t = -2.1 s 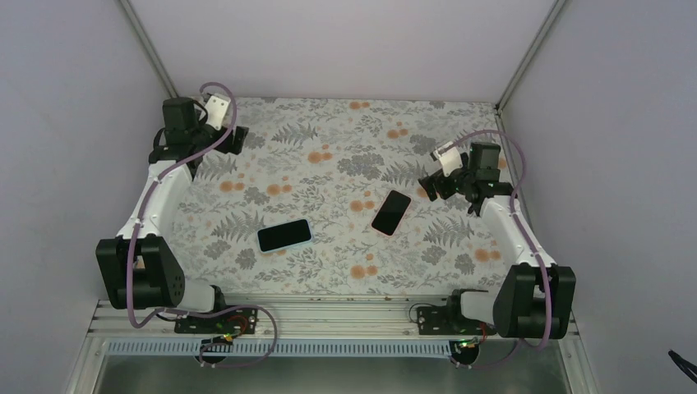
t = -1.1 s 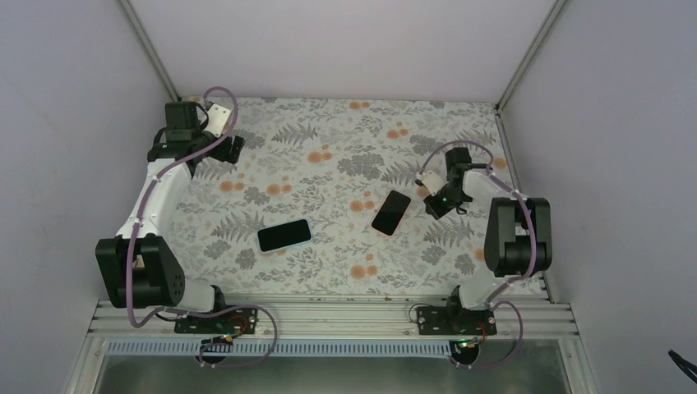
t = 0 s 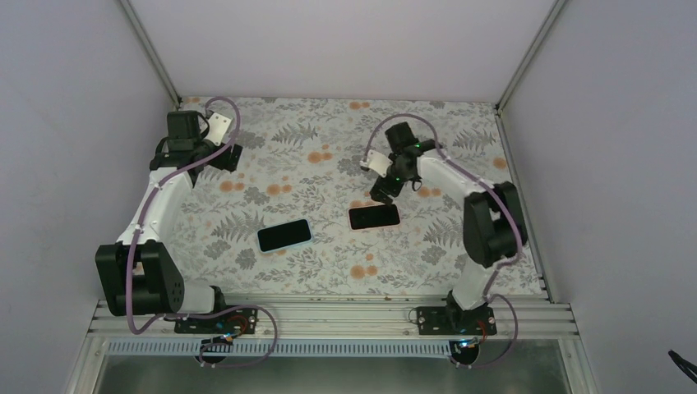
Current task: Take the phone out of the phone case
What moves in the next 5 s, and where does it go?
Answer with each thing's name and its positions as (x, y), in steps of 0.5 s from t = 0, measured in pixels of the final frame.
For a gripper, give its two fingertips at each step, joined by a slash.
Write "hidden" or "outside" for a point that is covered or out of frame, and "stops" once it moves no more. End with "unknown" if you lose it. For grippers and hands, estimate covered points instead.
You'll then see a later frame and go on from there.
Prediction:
black phone: (374, 217) (374, 217) (374, 217) (375, 220) (377, 222) (376, 223) (375, 225) (374, 219) (367, 205) (344, 187) (341, 182)
pink phone case: (374, 217) (374, 217) (374, 217) (375, 220) (377, 222) (376, 223) (375, 225) (374, 219) (367, 205) (344, 187) (341, 182)
robot's left gripper: (208, 135)/(240, 150) (209, 135)/(241, 149) (209, 139)/(240, 155) (210, 140)/(241, 155) (212, 142)/(242, 158) (213, 145)/(243, 161) (214, 146)/(244, 162) (242, 150)/(267, 171) (322, 164)/(326, 185) (331, 177)/(334, 192) (334, 185)/(334, 186)
robot's right gripper: (373, 200)/(386, 174) (386, 223)/(382, 193) (384, 225)/(379, 198) (386, 229)/(382, 201) (384, 228)/(381, 202) (385, 238)/(384, 214) (379, 240)/(383, 212) (378, 234)/(383, 212) (368, 216)/(372, 191) (349, 201)/(353, 175) (346, 193)/(351, 167)

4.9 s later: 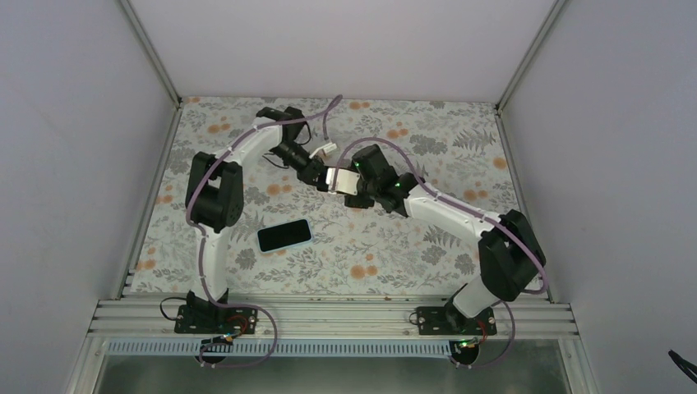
black phone: (342, 183) (339, 178) (343, 172) (345, 171) (348, 166) (349, 166) (349, 172) (353, 184) stops
pink phone case: (342, 183) (339, 177) (343, 171) (345, 170) (348, 165) (349, 165) (349, 171) (353, 183) stops
robot's left gripper: (334, 185)/(335, 188) (329, 175)/(329, 177) (328, 171)/(329, 173) (330, 171)/(331, 173) (334, 166)/(334, 169) (334, 166)/(334, 169) (335, 163)/(336, 165) (339, 182)/(339, 184) stops
robot's right gripper: (346, 194)/(351, 168) (370, 193)/(378, 158) (380, 179)/(383, 157) (378, 172)/(381, 153) (377, 169)/(381, 151) (377, 167)/(381, 150) (379, 160)/(383, 144) (386, 154)/(391, 136) (386, 193)/(387, 173) (383, 185)/(385, 166) (382, 184)/(385, 165)

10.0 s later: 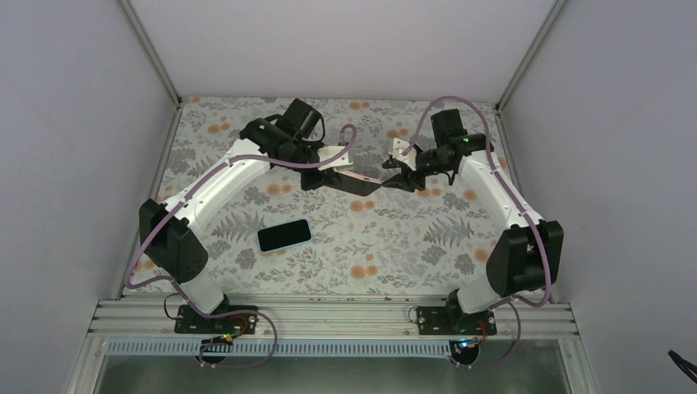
black phone: (352, 182) (352, 182) (347, 179) (345, 177) (342, 178) (326, 185) (337, 170) (392, 113) (396, 61) (373, 61) (373, 62)
pink phone case: (352, 181) (352, 181) (347, 178) (345, 176) (342, 177) (326, 184) (337, 169) (392, 112) (397, 61) (374, 60) (374, 62)
robot's left gripper: (340, 180)/(340, 183) (339, 180)/(339, 183) (336, 179)/(336, 182) (334, 178)/(335, 180) (333, 178)/(333, 180) (314, 185)/(314, 187) (317, 152)/(320, 169) (297, 44)/(326, 87) (348, 55)/(374, 91) (373, 81)/(394, 112) (365, 69)/(391, 96)
robot's right gripper: (383, 184)/(384, 167) (381, 184)/(383, 166) (376, 179)/(378, 162) (372, 176)/(375, 159) (367, 177)/(369, 160) (326, 188)/(320, 174) (341, 169)/(340, 167) (404, 114)/(404, 113) (404, 60)/(406, 60) (381, 68)/(383, 68) (381, 72)/(383, 72)

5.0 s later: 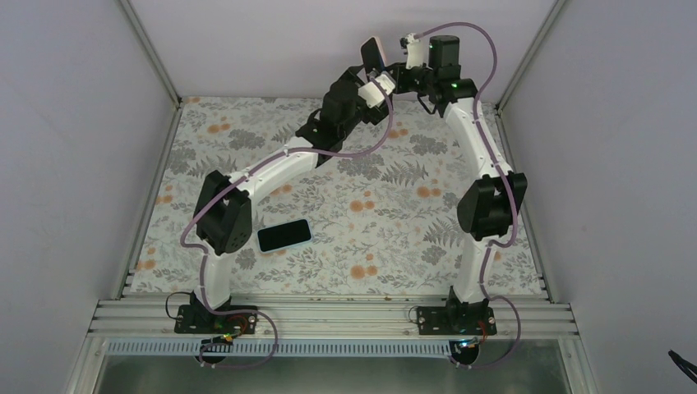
black phone: (374, 62) (372, 60) (366, 63) (368, 66) (355, 71) (251, 124) (229, 178) stops
pink phone case: (375, 62) (374, 60) (368, 63) (375, 65) (381, 74) (418, 146) (424, 180) (431, 181) stops
robot's left gripper: (365, 68)/(391, 95) (361, 68)/(385, 87) (363, 76)/(375, 82) (366, 77)/(367, 78) (348, 78)/(350, 79) (243, 135)/(244, 136) (233, 183)/(234, 185) (233, 177)/(238, 200) (240, 151)/(255, 183) (257, 180)/(257, 180) (261, 212)/(261, 212)
robot's right gripper: (381, 72)/(383, 72) (379, 70)/(381, 70) (369, 75)/(370, 74) (380, 79)/(381, 78) (391, 80)/(393, 79) (422, 176)/(423, 175) (428, 185)/(429, 185) (436, 186)/(455, 180) (415, 195)/(430, 166) (349, 236)/(349, 234) (311, 250)/(311, 249)

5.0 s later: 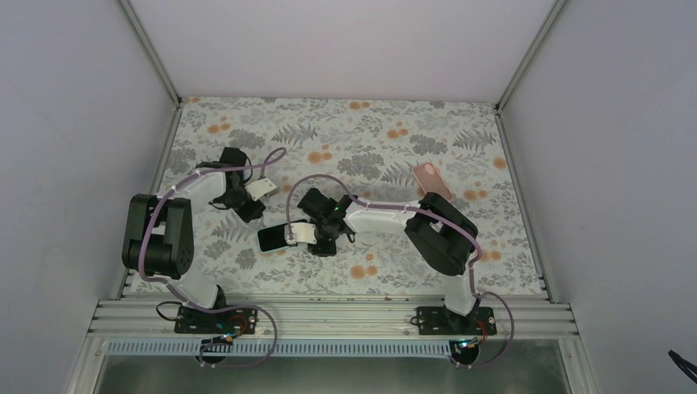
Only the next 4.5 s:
phone in light blue case: (284, 235) (284, 234) (284, 234) (292, 238) (292, 238) (293, 239) (301, 238) stops
robot's left gripper: (261, 215)/(261, 215) (260, 226)/(260, 226) (266, 237)/(266, 237) (273, 244)/(273, 244) (271, 246)/(271, 246) (276, 257)/(276, 257) (312, 257)/(312, 257) (311, 227)/(311, 260) (202, 145)/(233, 172) (193, 147)/(226, 167)
robot's right gripper: (310, 250)/(310, 249) (307, 245)/(307, 244) (310, 216)/(310, 215) (317, 212)/(317, 211) (327, 221)/(327, 220) (317, 222)/(317, 221) (298, 224)/(298, 224) (319, 204)/(327, 185) (330, 244)/(326, 213) (318, 245)/(312, 215)

